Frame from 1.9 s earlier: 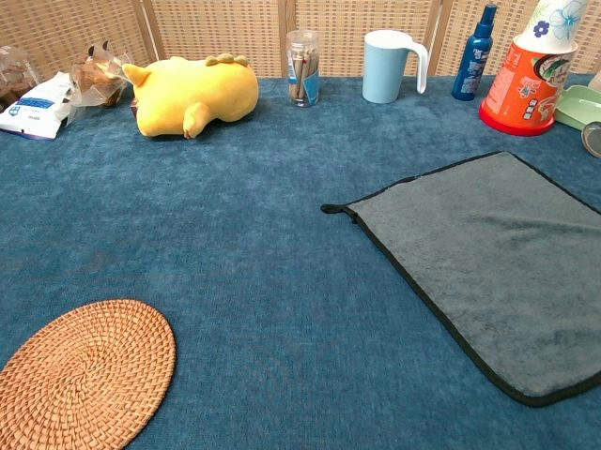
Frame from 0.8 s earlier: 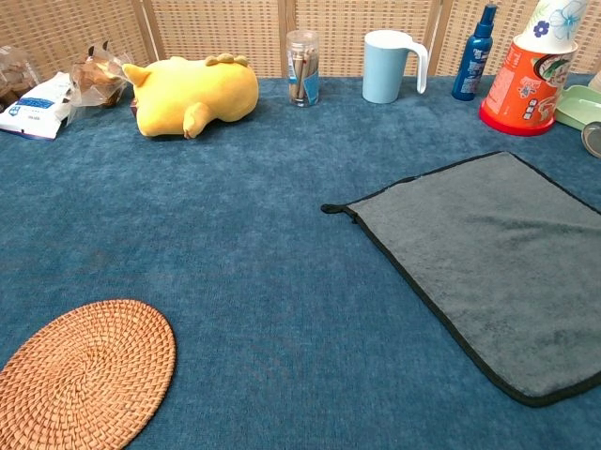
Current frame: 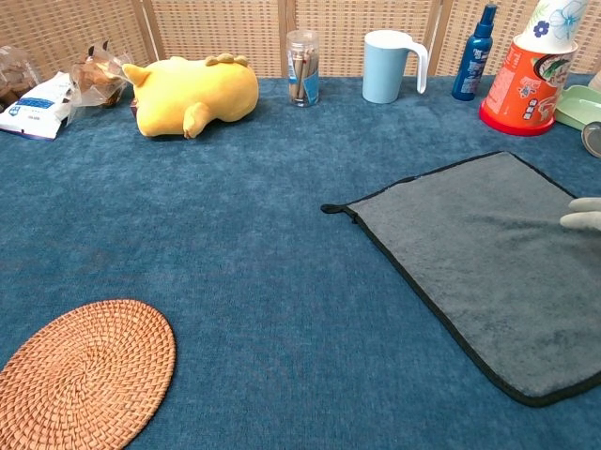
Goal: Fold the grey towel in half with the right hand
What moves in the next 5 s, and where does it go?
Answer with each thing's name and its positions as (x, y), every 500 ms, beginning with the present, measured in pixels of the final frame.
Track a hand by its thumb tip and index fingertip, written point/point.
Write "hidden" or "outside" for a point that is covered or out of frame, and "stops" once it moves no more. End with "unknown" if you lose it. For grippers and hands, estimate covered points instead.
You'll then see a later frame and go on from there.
grey and blue towel: (515, 264) (515, 264) (515, 264) (515, 264) (515, 263) (512, 260) (511, 258) (506, 255) (493, 240) (475, 225) (465, 217)
right robot hand: (599, 316)/(561, 221) (599, 317)/(557, 224) (599, 319)/(555, 232) (599, 308)/(551, 235) (599, 299)/(570, 262) (597, 290)/(580, 286) (599, 287)/(580, 287) (584, 271)/(568, 275) (541, 224)/(522, 228) (482, 195)/(464, 200) (451, 182)/(439, 187)

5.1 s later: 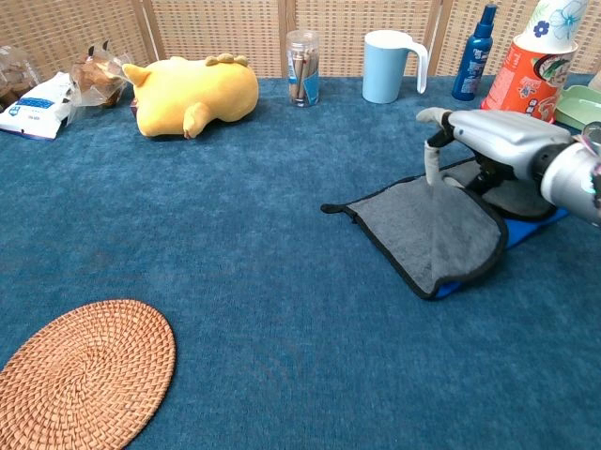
right robot hand: (443, 178)/(433, 184) (444, 181)/(431, 147) (463, 187)/(474, 120) (530, 191)/(540, 119) (521, 193)/(531, 126) (513, 138)/(544, 86) (531, 154)/(552, 97) (547, 183)/(553, 117) (565, 192)/(571, 125) (541, 175)/(546, 115) (542, 142)/(563, 91)

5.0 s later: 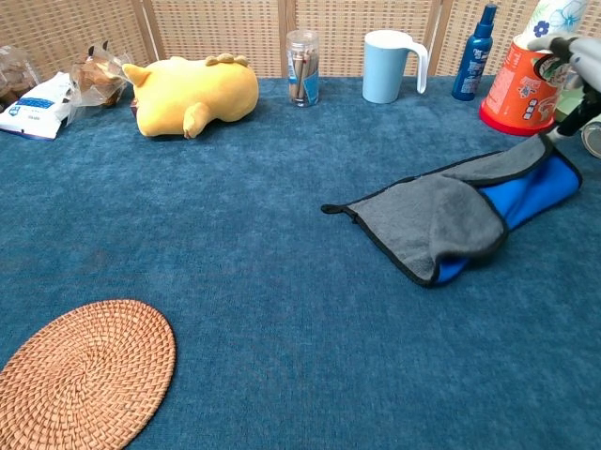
right robot hand: (543, 140)/(565, 89) (558, 164)/(584, 118) (546, 172)/(572, 122) (528, 155)/(561, 109) (518, 143)/(560, 106) (528, 141)/(567, 107) (545, 133)/(583, 88) (514, 171)/(543, 102) (483, 211)/(493, 137) (459, 209)/(471, 138) (441, 178)/(471, 119)

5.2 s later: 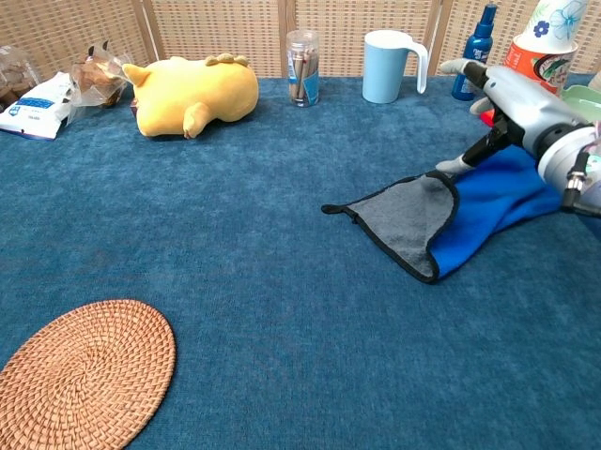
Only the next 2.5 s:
right robot hand: (436, 167)/(471, 112) (464, 169)/(494, 107) (504, 168)/(526, 107) outside outside outside

